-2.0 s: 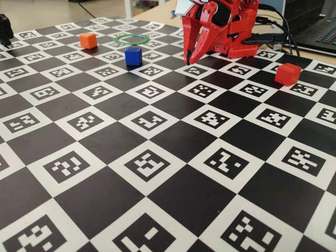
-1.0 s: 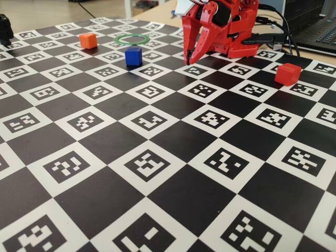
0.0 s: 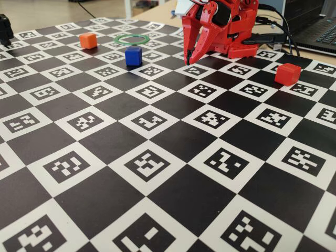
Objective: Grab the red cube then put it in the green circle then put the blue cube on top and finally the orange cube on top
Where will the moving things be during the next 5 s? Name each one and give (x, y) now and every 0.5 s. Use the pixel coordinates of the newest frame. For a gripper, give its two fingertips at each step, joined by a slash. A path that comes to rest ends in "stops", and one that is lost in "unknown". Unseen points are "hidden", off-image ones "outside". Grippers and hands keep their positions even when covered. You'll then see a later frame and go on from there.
red robot gripper: (186, 65)/(191, 64) (186, 65)/(191, 64) (186, 65)/(191, 64) (187, 65)/(191, 64) (189, 45)/(192, 44) outside (262, 4)/(289, 8) (284, 19)/(326, 26) (279, 41)/(328, 52) (273, 58)/(318, 72) (273, 66)/(315, 84)

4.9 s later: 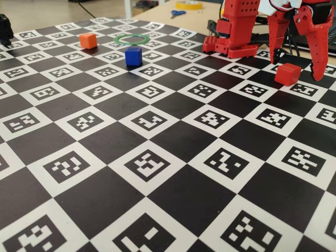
red cube: (288, 75) (288, 75) (288, 75) (287, 74) (253, 52) (199, 17) (157, 2) (124, 0) (120, 1) (122, 6) (130, 25)
red robot gripper: (273, 64)/(316, 81) (272, 74)/(312, 94) (274, 75)/(300, 90) (274, 74)/(293, 87) (246, 53)/(256, 63) (200, 20)/(196, 25) outside outside outside (127, 7)/(113, 12) (134, 25)/(122, 30)

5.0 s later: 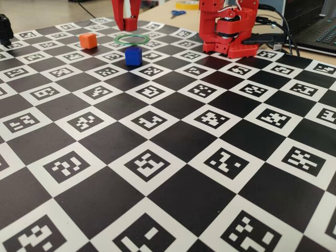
red cube: (130, 25) (132, 31) stops
red robot gripper: (134, 25)/(122, 30) (136, 31)/(124, 37) (137, 32)/(125, 38) (137, 33)/(125, 39) (139, 33)/(125, 39) (137, 27)/(121, 32) (131, 12)/(112, 16) (131, 2)/(106, 6) (136, 0)/(104, 3) (145, 14)/(112, 17) (147, 37)/(116, 39)

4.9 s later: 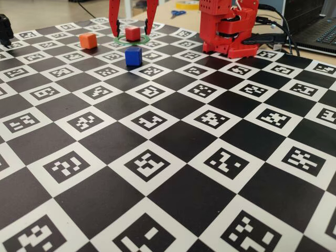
blue cube: (133, 56) (133, 56) (133, 56) (133, 56) (135, 56) (123, 26) hidden hidden hidden (133, 9) (135, 16)
red robot gripper: (148, 35)/(116, 37) (144, 48)/(115, 48) (144, 54)/(117, 54) (143, 59)/(119, 59) (145, 58)/(125, 60) (133, 27)/(112, 30) outside outside outside (138, 9)/(126, 14) (140, 16)/(128, 21)

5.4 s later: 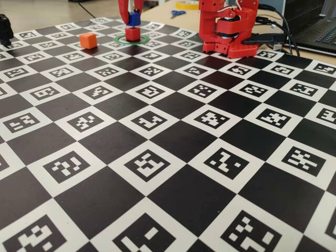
red robot gripper: (138, 18)/(127, 23) (138, 19)/(127, 24) (138, 20)/(127, 25) (139, 21)/(125, 26) (141, 21)/(124, 25) outside outside outside outside outside (94, 32)/(75, 38)

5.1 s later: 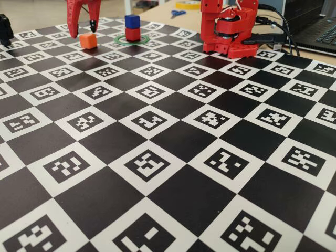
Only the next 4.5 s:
orange cube: (88, 41) (88, 41) (88, 41) (89, 41) (90, 35) (92, 27) (94, 19) hidden hidden hidden
red robot gripper: (94, 32)/(75, 38) (94, 36)/(74, 42) (94, 39)/(74, 45) (96, 41)/(78, 47) (97, 35)/(82, 41) (99, 27)/(85, 33) (101, 19)/(89, 25) outside outside outside

